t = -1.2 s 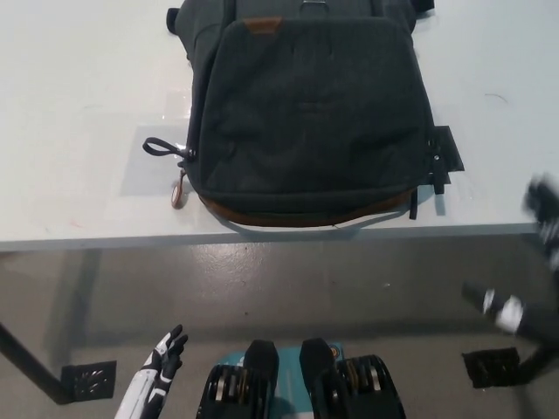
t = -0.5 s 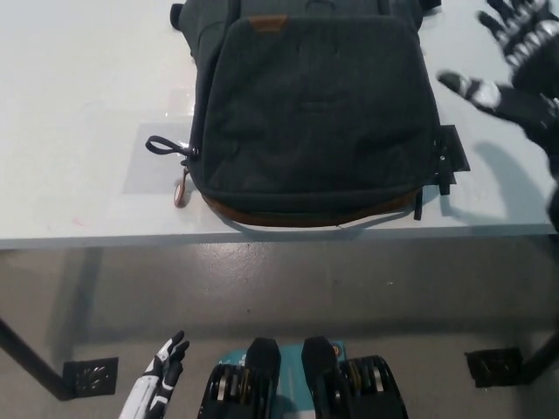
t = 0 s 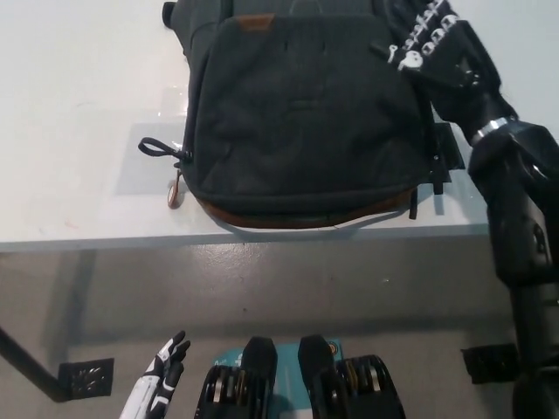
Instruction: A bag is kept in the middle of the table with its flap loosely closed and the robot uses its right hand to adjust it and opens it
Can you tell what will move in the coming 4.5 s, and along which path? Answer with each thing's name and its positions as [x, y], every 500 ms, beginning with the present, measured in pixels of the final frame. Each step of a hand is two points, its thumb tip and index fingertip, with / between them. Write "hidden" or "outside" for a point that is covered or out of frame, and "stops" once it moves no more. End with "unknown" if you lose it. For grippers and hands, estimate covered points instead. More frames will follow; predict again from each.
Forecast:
dark gray backpack: [306, 110] [306, 111] [307, 111] [309, 111] [311, 119] [312, 142] [313, 164] stops
left hand: [171, 340]/[183, 332] [170, 340]/[183, 331] [171, 335]/[184, 326] [173, 331]/[186, 322] [172, 324]/[186, 315] [170, 311]/[183, 302] [169, 293]/[182, 285] [170, 277]/[184, 269] [172, 267]/[186, 259] [171, 266]/[185, 258]
right hand: [371, 45]/[385, 8] [338, 74]/[357, 42] [335, 78]/[338, 58] [341, 74]/[332, 68] [361, 110]/[350, 111] [393, 194]/[375, 188] [414, 282]/[393, 265] [431, 335]/[433, 318] [454, 353]/[487, 314] [422, 369]/[451, 323]

